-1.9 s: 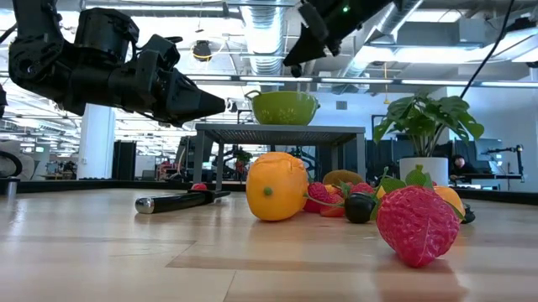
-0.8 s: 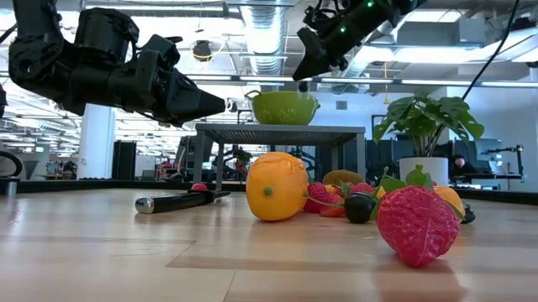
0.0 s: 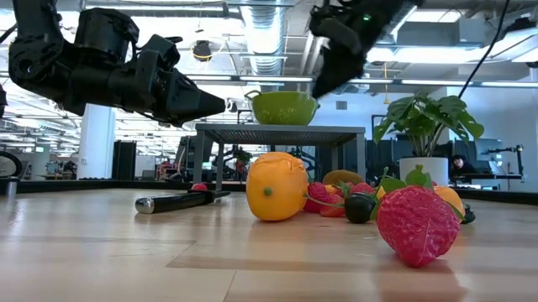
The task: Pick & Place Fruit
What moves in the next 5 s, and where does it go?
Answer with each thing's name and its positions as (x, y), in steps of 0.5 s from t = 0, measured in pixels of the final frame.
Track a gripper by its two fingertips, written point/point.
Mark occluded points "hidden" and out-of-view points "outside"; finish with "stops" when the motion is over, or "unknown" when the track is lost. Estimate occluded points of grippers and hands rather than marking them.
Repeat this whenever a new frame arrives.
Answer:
small red-orange fruit: hidden hidden hidden hidden hidden hidden hidden hidden hidden (334, 82) (309, 68)
robot's right gripper: (314, 97)/(316, 99) (366, 156)/(369, 156) (378, 174)/(387, 173) (373, 185)/(392, 187) (368, 186)/(381, 190) (369, 186)/(379, 189) (366, 202)/(379, 204) (367, 200)/(373, 201) (368, 197)/(368, 197) (335, 133)/(335, 133) (287, 51)/(287, 51)

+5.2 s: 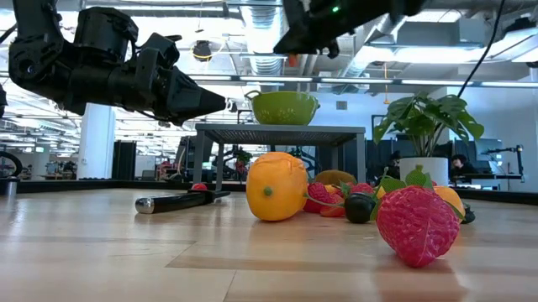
small orange fruit: (386, 195) (386, 195) (386, 195) (386, 195) (386, 195) (386, 195) (386, 195) (386, 196) hidden hidden (372, 170)
robot's right gripper: (275, 53)/(275, 53) (289, 92)/(289, 92) (291, 96)/(294, 97) (288, 52)/(300, 58) (345, 86)/(354, 91) (366, 131)/(371, 133) (379, 171)/(388, 170) (369, 195)/(379, 194) (369, 202)/(378, 202) (373, 204)/(378, 204) (358, 171)/(362, 173)

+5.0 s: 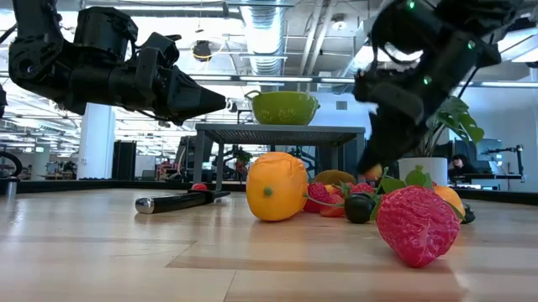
small orange fruit: (372, 170) (304, 65) (303, 66) hidden hidden hidden hidden hidden hidden hidden hidden
robot's right gripper: (358, 171)/(362, 173) (293, 63)/(296, 69) (288, 60)/(294, 63) (294, 89)/(300, 90) (297, 90)/(304, 92) (296, 78)/(307, 84) (335, 101)/(342, 106) (368, 138)/(375, 145) (377, 172)/(380, 175) (377, 208)/(381, 204) (374, 206)/(378, 203)

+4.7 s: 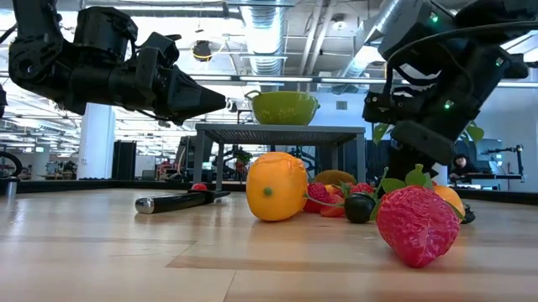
small blueberry: hidden hidden hidden hidden (316, 104) (291, 77) (295, 88) hidden hidden hidden hidden
robot's right gripper: (376, 206)/(380, 204) (376, 206)/(379, 204) (379, 207)/(380, 205) (379, 202)/(380, 201) (299, 84)/(300, 85) (287, 78)/(289, 78) (291, 89)/(294, 90) (292, 91)/(297, 93) (278, 58)/(290, 65) (326, 61)/(332, 74) (365, 57)/(369, 79)

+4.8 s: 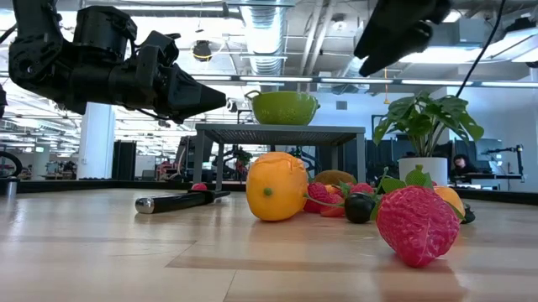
red berry with stem: hidden hidden hidden hidden hidden hidden hidden (291, 68) (298, 84) hidden hidden
red strawberry: (334, 206) (334, 206) (334, 206) (334, 206) (323, 206) (317, 206) stops
robot's right gripper: (358, 59)/(363, 76) (400, 64)/(393, 91) (411, 114)/(401, 133) (377, 186)/(376, 187) (377, 192)/(377, 192) (370, 193)/(370, 193) (326, 60)/(326, 60) (300, 45)/(300, 45) (306, 80)/(306, 80) (307, 85)/(309, 86) (303, 64)/(311, 70)

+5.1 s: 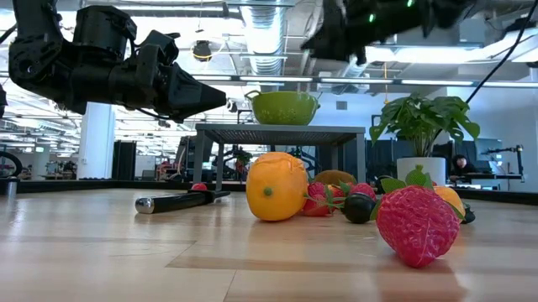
red raspberry: (361, 195) (361, 195) (361, 195) (361, 195) (361, 195) hidden hidden (364, 166) (303, 71) hidden hidden
robot's right gripper: (300, 48)/(309, 56) (319, 4)/(321, 20) (370, 38)/(367, 59) (384, 118)/(381, 130) (363, 177)/(369, 182) (354, 211)/(364, 209) (357, 211)/(362, 210) (360, 190)/(363, 192) (288, 61)/(292, 71) (279, 62)/(285, 67) (290, 90)/(297, 95)

